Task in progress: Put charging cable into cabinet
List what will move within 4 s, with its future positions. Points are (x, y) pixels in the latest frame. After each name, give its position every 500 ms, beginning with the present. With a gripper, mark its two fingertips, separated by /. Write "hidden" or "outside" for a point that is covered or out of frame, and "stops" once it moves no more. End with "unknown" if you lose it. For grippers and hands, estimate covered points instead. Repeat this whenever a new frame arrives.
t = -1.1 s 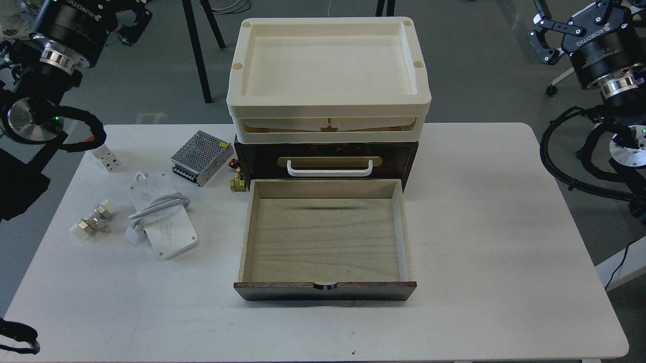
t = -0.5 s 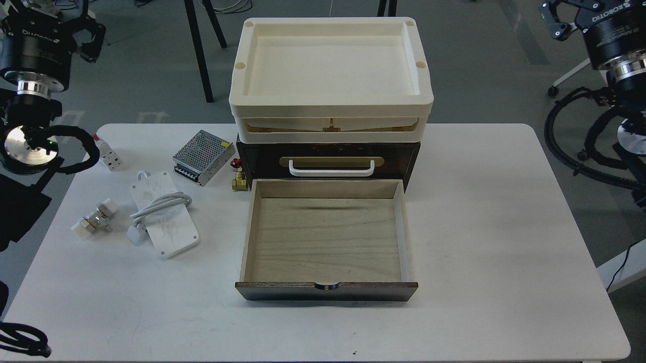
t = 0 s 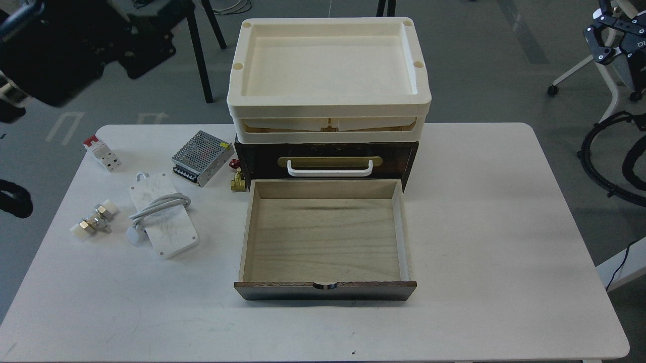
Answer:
white power strip with coiled cable: (163, 216) (163, 216) (163, 216) (166, 215) (197, 194) (316, 213) (312, 221) (323, 242) (324, 241)
robot's left gripper: outside/(194, 24) (169, 211)/(139, 193) (172, 207)/(147, 191) (165, 203)/(165, 203) (175, 173)/(175, 173) (303, 192)/(303, 192) (305, 204)/(298, 206) (306, 200)/(286, 206) (191, 92)/(199, 129)
robot's right gripper: outside outside/(628, 11) outside/(629, 16) outside/(629, 29) outside/(636, 31) outside/(641, 37) outside/(643, 39) outside/(645, 37) outside/(604, 40)

